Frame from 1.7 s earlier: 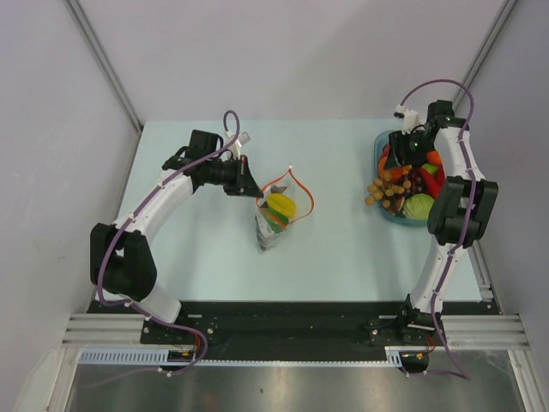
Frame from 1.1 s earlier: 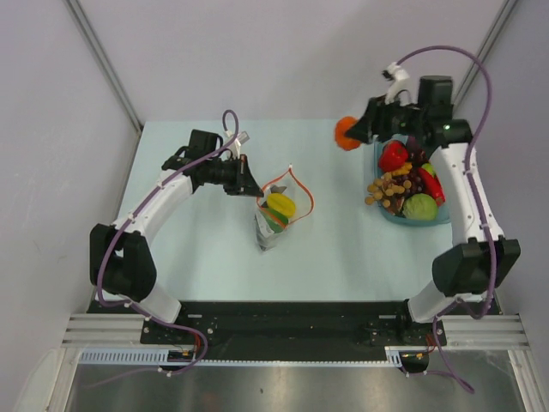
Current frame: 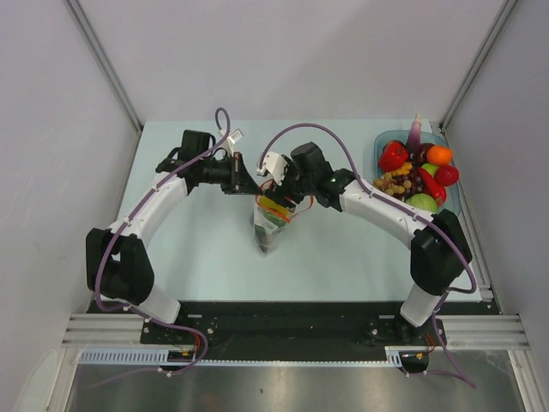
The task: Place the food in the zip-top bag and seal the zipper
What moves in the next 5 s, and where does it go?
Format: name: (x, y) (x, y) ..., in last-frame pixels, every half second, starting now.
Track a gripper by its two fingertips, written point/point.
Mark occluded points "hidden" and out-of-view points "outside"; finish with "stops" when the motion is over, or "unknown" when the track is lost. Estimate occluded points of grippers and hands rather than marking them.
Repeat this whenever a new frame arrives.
clear zip-top bag with orange zipper: (278, 211) (277, 210) (276, 209) (274, 213) (273, 221) (276, 219) (277, 215) stops
small orange pumpkin: (278, 195) (280, 193) (280, 197) (273, 203) (266, 209) stops
long purple eggplant: (414, 136) (414, 136) (414, 136) (414, 136) (414, 136) (414, 136) (414, 136) (414, 136) (414, 136) (421, 123) (410, 111)
yellow starfruit: (274, 205) (273, 205) (272, 206) (271, 214) (272, 222) hidden hidden hidden hidden hidden hidden
green vegetable: (272, 220) (271, 220) (270, 220) (272, 225) (274, 232) stops
gray toy fish: (266, 226) (266, 226) (264, 226) (266, 233) (270, 243) stops
left gripper: (262, 191)/(260, 194) (260, 193)/(258, 195) (259, 196)/(257, 199) (261, 203)/(259, 206) (264, 217)/(262, 219) (262, 212)/(261, 214) (262, 204)/(260, 207) (261, 203)/(259, 205) stops
right gripper: (269, 197)/(290, 209) (295, 183)/(307, 205) (307, 192)/(305, 206) (292, 200)/(293, 203) (284, 204)/(286, 207) (304, 189)/(316, 188) (362, 151)/(380, 151) (421, 121)/(435, 126) (410, 131)/(421, 133) (418, 115)/(426, 120) (407, 99)/(417, 107)

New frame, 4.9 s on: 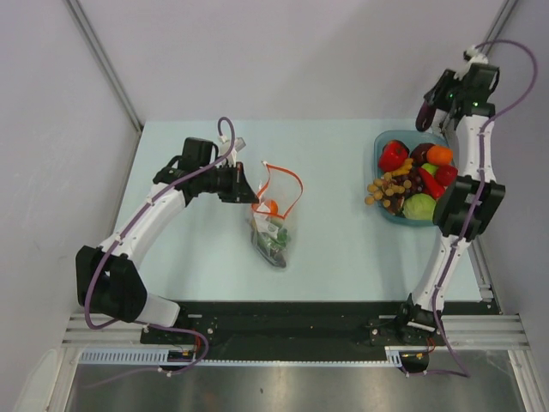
long purple eggplant: (428, 110) (316, 117) (282, 180) (282, 202) (282, 213) stops
round red tomato: (446, 175) (446, 175) (446, 175) (446, 175) (446, 175) (446, 175) (446, 175) (446, 175) (446, 175) (444, 169) (393, 155)
right gripper: (426, 98)/(435, 106) (306, 106)/(321, 117) (267, 173)/(281, 179) (270, 196)/(284, 202) (269, 207)/(293, 211) (335, 179)/(359, 183) (410, 154)/(429, 159) (440, 161)/(456, 169) (438, 169)/(454, 178) (437, 169)/(451, 175) (391, 155)/(400, 165)

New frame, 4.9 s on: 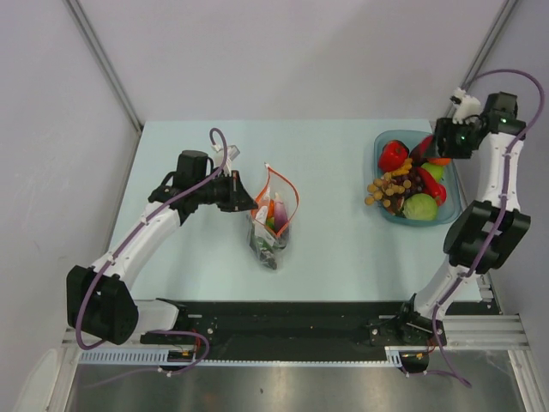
round red tomato: (432, 146) (296, 175) (273, 206) (268, 218) stops
red chili pepper: (431, 184) (431, 184) (431, 184) (431, 184) (431, 184) (431, 183) (432, 174) (376, 140) (288, 186) (285, 195) (276, 197)
right gripper: (427, 151)/(441, 155) (304, 166)/(301, 190) (279, 171)/(288, 200) (358, 163)/(379, 172) (411, 165)/(422, 177) (430, 172)/(433, 185) (435, 172)/(433, 180) (382, 148)/(380, 155) (298, 190)/(294, 198) (292, 196)/(288, 205) (281, 194)/(277, 203)

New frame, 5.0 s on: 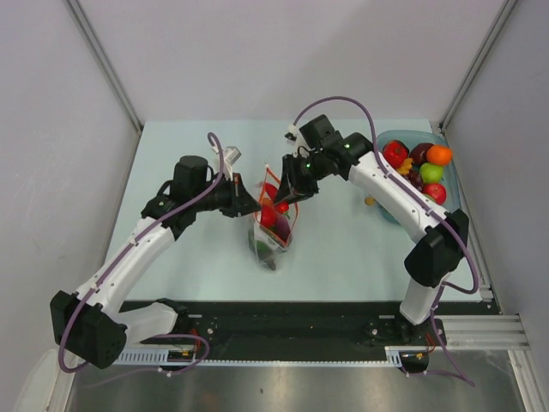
clear zip-top bag with orange zipper: (273, 220) (274, 221) (274, 221) (273, 224) (282, 225) (283, 223) (268, 226) (260, 259) (261, 258) (261, 254) (261, 250)
small orange pumpkin: (266, 209) (267, 209) (268, 209) (273, 206) hidden hidden (282, 213) (287, 256) stops
long purple eggplant: (280, 224) (281, 226) (281, 227) (281, 232) (290, 233) (288, 233) (267, 243) (256, 274) (256, 272) (256, 268) (256, 264)
round red tomato: (267, 216) (268, 217) (268, 218) (271, 218) (281, 220) (282, 217) (273, 221) (267, 252) (267, 251) (267, 249) (269, 247)
red chili pepper: (276, 197) (280, 214) (281, 215) (280, 221) (284, 222) (282, 222) (269, 235) (257, 264) (257, 263) (255, 258) (254, 254)
green vegetable: (264, 245) (264, 245) (264, 245) (268, 237) (279, 243) (281, 243) hidden hidden hidden hidden hidden
gray toy fish: (264, 249) (264, 249) (263, 249) (265, 250) (283, 250) (284, 250) (258, 248) (246, 268) (246, 265) (246, 259) (245, 255)
left gripper: (261, 208)/(259, 210) (261, 209)/(259, 212) (260, 212)/(258, 215) (271, 206)/(269, 209) (282, 210)/(276, 213) (274, 208)/(271, 210) (263, 216)/(260, 219) (244, 244)/(243, 247) (246, 238)/(244, 244) (250, 223)/(248, 237) (263, 200)/(265, 221)
right gripper: (280, 194)/(276, 203) (284, 177)/(302, 173) (286, 201)/(300, 195) (280, 201)/(281, 204) (275, 194)/(276, 197) (274, 194)/(275, 197) (322, 158)/(343, 166) (326, 208)/(321, 233) (307, 219)/(308, 241) (302, 227)/(303, 237) (299, 229)/(300, 232)

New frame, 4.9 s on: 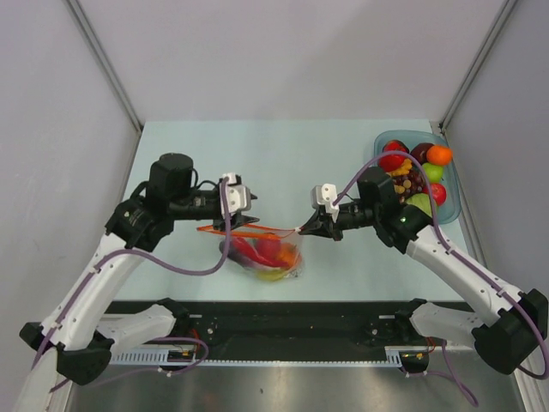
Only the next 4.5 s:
clear zip-top bag with orange zipper: (261, 251) (261, 249) (262, 248) (272, 242) (287, 233) (288, 216) (287, 224) (288, 257) (289, 260) (289, 262)
small orange pumpkin: (287, 254) (289, 251) (290, 248) (296, 240) (312, 232) (312, 216) (310, 218) (311, 237) (312, 241) (312, 243)
long purple eggplant: (256, 264) hidden hidden (267, 256) (280, 249) hidden hidden hidden hidden hidden
round red tomato: (269, 247) (269, 246) (270, 244) (278, 236) (294, 226) (296, 208) (296, 220) (299, 259) (302, 266) (305, 271)
red chili pepper: (254, 254) (254, 254) (255, 253) (266, 249) (280, 238) (283, 220) (286, 226) (290, 256) (290, 262) (290, 265)
yellow starfruit: (272, 273) (274, 270) (276, 267) (287, 261) (300, 253) (298, 234) (295, 224) (296, 230) stops
gray toy fish: (244, 255) (246, 256) (247, 257) (257, 255) (274, 247) (275, 226) (278, 216) (285, 224) stops
left gripper: (257, 197)/(259, 220) (283, 208)/(285, 225) (296, 220)/(297, 227) (270, 225)/(269, 228) (245, 224)/(245, 226) (243, 206)/(242, 209) (245, 228)/(244, 231) (237, 242)/(235, 261) (227, 182)/(234, 212) (221, 145)/(232, 181)
right gripper: (299, 230)/(300, 233) (299, 226)/(300, 228) (298, 223)/(299, 226) (308, 212)/(309, 215) (329, 201)/(330, 204) (331, 192)/(332, 195) (331, 226)/(333, 229) (340, 249)/(348, 264) (356, 198)/(367, 210) (365, 166)/(379, 176)

